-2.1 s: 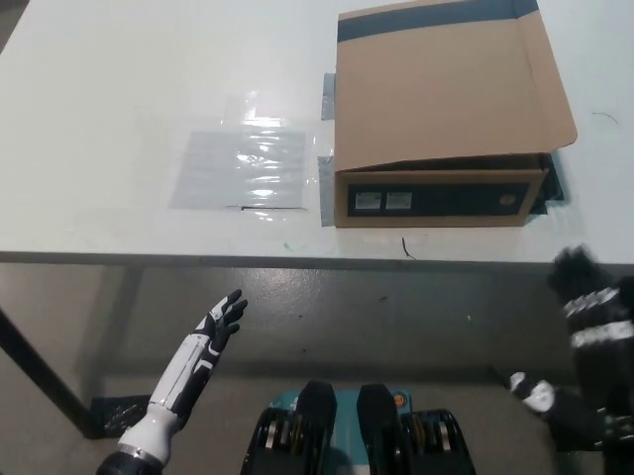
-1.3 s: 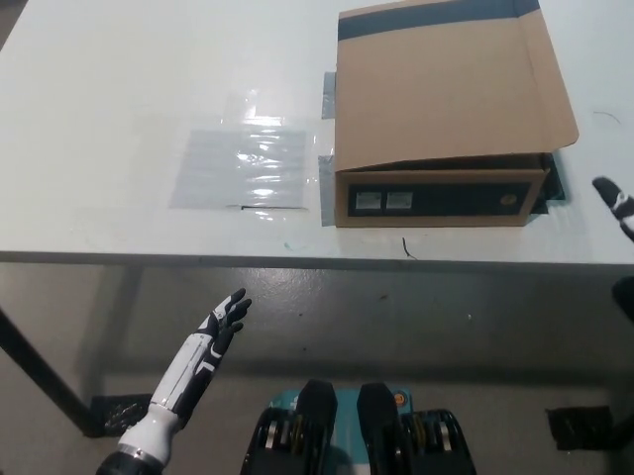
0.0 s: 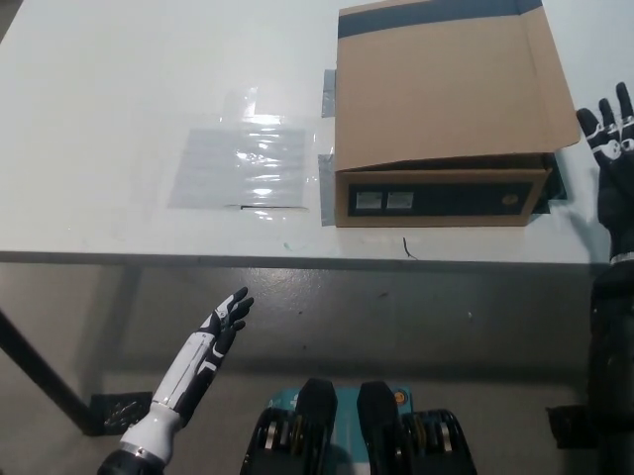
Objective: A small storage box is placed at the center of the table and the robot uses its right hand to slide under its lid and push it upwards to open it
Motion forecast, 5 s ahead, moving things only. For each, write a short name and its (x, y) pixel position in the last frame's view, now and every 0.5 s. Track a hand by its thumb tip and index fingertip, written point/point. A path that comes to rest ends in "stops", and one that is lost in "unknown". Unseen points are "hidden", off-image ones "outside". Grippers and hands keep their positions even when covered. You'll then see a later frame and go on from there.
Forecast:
brown cardboard box lid: (448, 86) (448, 86) (448, 86) (448, 86) (442, 88) (441, 87) (443, 85) (444, 83) (445, 80) (445, 73) (445, 61)
right robot hand: (582, 112)/(603, 101) (566, 121)/(582, 123) (577, 104)/(580, 111) (573, 89)/(589, 75) (566, 92)/(580, 83) (567, 92)/(580, 83) (575, 89)/(575, 89) (577, 92)/(570, 99) (573, 85)/(568, 90) (571, 64)/(566, 65) (562, 43)/(557, 39)

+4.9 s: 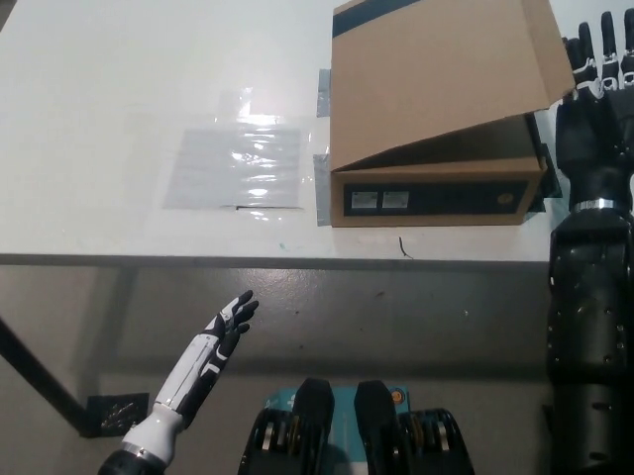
brown cardboard box lid: (445, 61) (444, 57) (443, 54) (355, 35) (258, 63) (226, 85) (220, 71) (224, 74) stops
left robot hand: (248, 326)/(251, 292) (250, 325)/(254, 290) (251, 324)/(254, 289) (252, 320)/(256, 286) (259, 317)/(263, 283) (266, 312)/(271, 279) (268, 312)/(273, 278) (268, 314)/(274, 280) (266, 330)/(271, 295) (259, 342)/(263, 308) (250, 349)/(254, 315)
right robot hand: (573, 42)/(564, 40) (519, 48)/(530, 35) (468, 59)/(485, 25) (336, 24)/(361, 0) (234, 105)/(274, 56) (210, 131)/(257, 45) (181, 87)/(230, 0) (302, 0)/(362, 0) (548, 0)/(632, 0) outside (542, 426)/(599, 330)

